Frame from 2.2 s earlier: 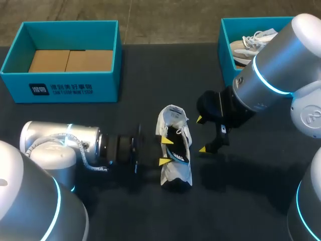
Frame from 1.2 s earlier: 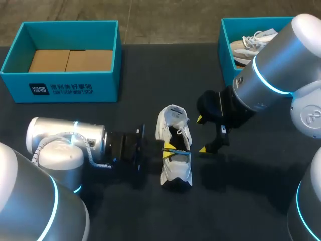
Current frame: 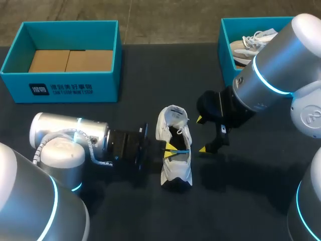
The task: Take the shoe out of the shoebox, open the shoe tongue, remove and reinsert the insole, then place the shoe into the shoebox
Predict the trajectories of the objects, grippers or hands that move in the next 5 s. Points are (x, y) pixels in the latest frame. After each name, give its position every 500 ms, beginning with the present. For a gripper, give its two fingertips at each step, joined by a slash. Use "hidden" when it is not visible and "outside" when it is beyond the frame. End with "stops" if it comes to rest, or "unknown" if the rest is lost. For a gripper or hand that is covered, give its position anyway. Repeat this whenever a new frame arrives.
robot's left gripper: (176, 150)/(176, 152) (177, 140)/(174, 158) (176, 136)/(174, 146) (172, 137)/(172, 137) (168, 137)/(168, 138) (168, 136)/(168, 137) (165, 136)/(164, 136) (170, 127)/(170, 127) (173, 131)/(172, 131) (173, 134)/(172, 134) (177, 142)/(177, 142)
robot's right gripper: (203, 151)/(200, 125) (203, 151)/(200, 125) (203, 151)/(200, 125) (203, 151)/(200, 125) (203, 151)/(200, 125) (215, 140)/(212, 115) (241, 129)/(235, 105) (257, 120)/(250, 97) (263, 117)/(255, 94) stops

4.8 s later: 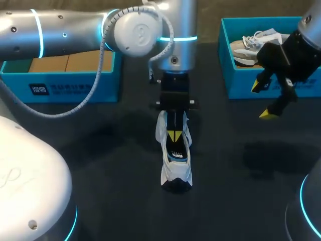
robot's left gripper: (175, 140)/(174, 140) (177, 152)/(177, 152) (177, 157)/(176, 157) (176, 163)/(175, 163) (177, 165)/(177, 165) (176, 160)/(176, 160) (177, 157)/(177, 157) (174, 138)/(174, 138) (179, 140)/(162, 140) (185, 139)/(158, 139) (185, 130)/(158, 129)

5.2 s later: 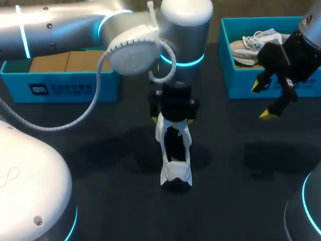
robot's left gripper: (185, 122)/(158, 121) (177, 107)/(157, 106) (176, 114)/(168, 114) (174, 126)/(169, 126) (171, 135)/(166, 135) (175, 135)/(162, 138) (179, 134)/(153, 142) (178, 132)/(155, 146) (175, 137)/(162, 160) (178, 153)/(176, 181) (175, 156)/(172, 183)

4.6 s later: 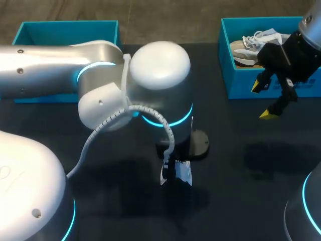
white sneaker with black logo: (175, 149) (175, 149) (175, 149) (175, 148) (175, 140) (167, 122) (159, 103) (157, 96) (147, 89) (133, 80) (100, 69)
robot's left gripper: (177, 156)/(175, 184) (175, 156)/(173, 182) (180, 165)/(178, 190) (179, 174)/(178, 188) (177, 175)/(177, 180) (169, 158)/(169, 163) (159, 139)/(159, 144) (159, 135)/(159, 141) (152, 129)/(151, 134) (121, 107)/(119, 111) (85, 94)/(83, 98)

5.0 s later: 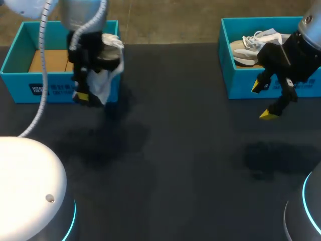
white sneaker with black logo: (100, 69) (57, 50) (31, 39) (23, 27) (26, 23) (31, 22) (38, 23) (46, 34) (49, 37) (52, 41) (57, 51)
robot's left gripper: (85, 94)/(83, 98) (45, 73)/(43, 77) (15, 62)/(12, 65) (5, 50)/(3, 53) (6, 43)/(3, 46) (2, 40)/outside (2, 36)/outside (3, 35)/outside (1, 34)/outside (10, 40)/(5, 40) (20, 54)/(14, 54)

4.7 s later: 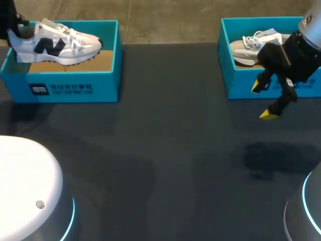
white sneaker with black logo: (54, 44) (58, 56) (63, 69) (62, 73) stops
robot's left gripper: (15, 45)/(9, 45) (22, 61)/(17, 61) (26, 73)/(21, 72) (34, 77)/(20, 76) (39, 60)/(15, 60) (39, 40)/(15, 47) (47, 27)/(27, 41) (48, 29)/(29, 45) (66, 27)/(51, 44) (78, 18)/(75, 36) (83, 25)/(93, 38)
robot's right gripper: (263, 118)/(255, 94) (263, 118)/(255, 94) (263, 118)/(255, 94) (263, 118)/(255, 94) (263, 118)/(255, 94) (263, 118)/(255, 94) (264, 117)/(256, 94) (285, 81)/(288, 62) (284, 76)/(286, 57) (292, 66)/(304, 51) (293, 49)/(314, 41)

